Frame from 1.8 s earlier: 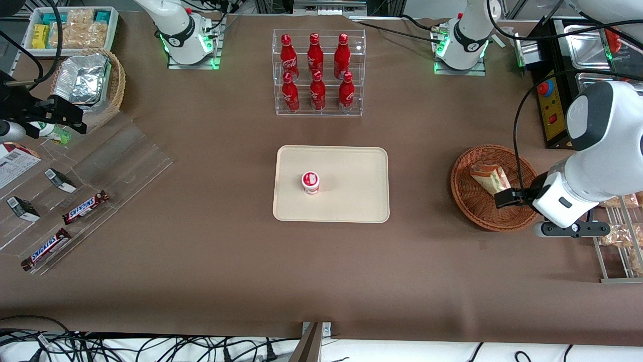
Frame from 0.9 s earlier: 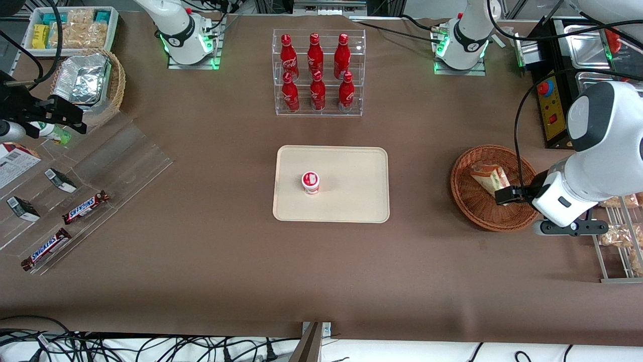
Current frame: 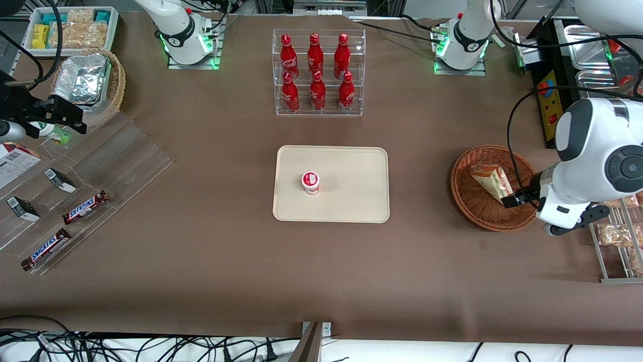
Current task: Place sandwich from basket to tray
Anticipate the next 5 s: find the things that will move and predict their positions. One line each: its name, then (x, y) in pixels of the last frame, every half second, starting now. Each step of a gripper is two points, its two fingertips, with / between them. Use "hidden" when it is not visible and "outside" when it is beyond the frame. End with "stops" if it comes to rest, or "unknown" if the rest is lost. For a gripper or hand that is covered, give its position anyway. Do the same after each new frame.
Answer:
wrapped triangular sandwich: (493, 183) (493, 183) (493, 183) (493, 183) (493, 183) (493, 183) (495, 184) (498, 186) (476, 187) (431, 186) (386, 185)
gripper: (507, 200)/(538, 186) (496, 194)/(520, 177) (491, 186)/(512, 169) (485, 185)/(503, 168) (483, 184)/(501, 166) (484, 184)/(503, 167) (487, 181)/(498, 171) (491, 183)/(501, 175) (483, 174)/(497, 170) (427, 163)/(442, 161) (378, 168)/(391, 168)

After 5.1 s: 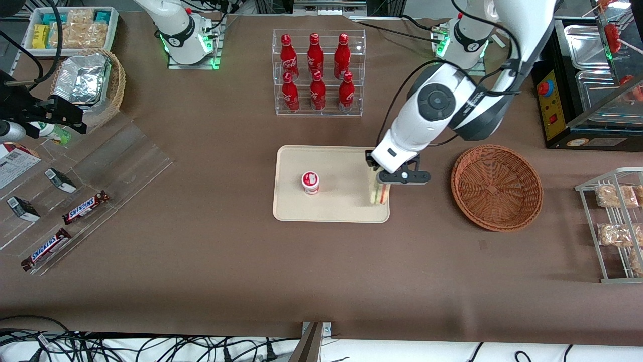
wrapped triangular sandwich: (380, 185) (373, 187) (365, 188) stops
gripper: (374, 168)/(386, 169) (359, 171)/(371, 171) (357, 175)/(369, 175) (356, 177)/(368, 176) (354, 176)/(366, 176) (355, 176)/(367, 176) (353, 177)/(370, 176) (344, 176)/(371, 172) (347, 184)/(376, 176) (383, 193)/(415, 181) (410, 201)/(443, 189)

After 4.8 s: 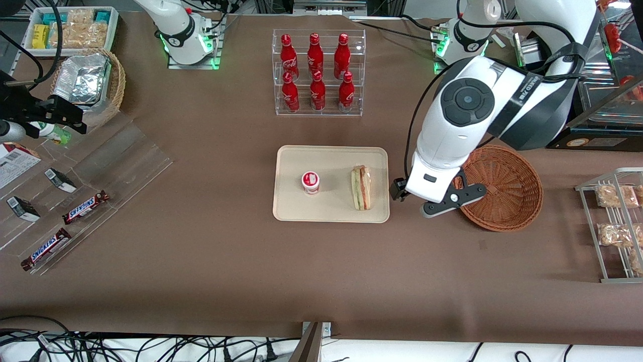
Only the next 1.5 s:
gripper: (402, 198)/(435, 186) (449, 210)/(485, 200) (522, 208)/(560, 208) (514, 202)/(552, 207)

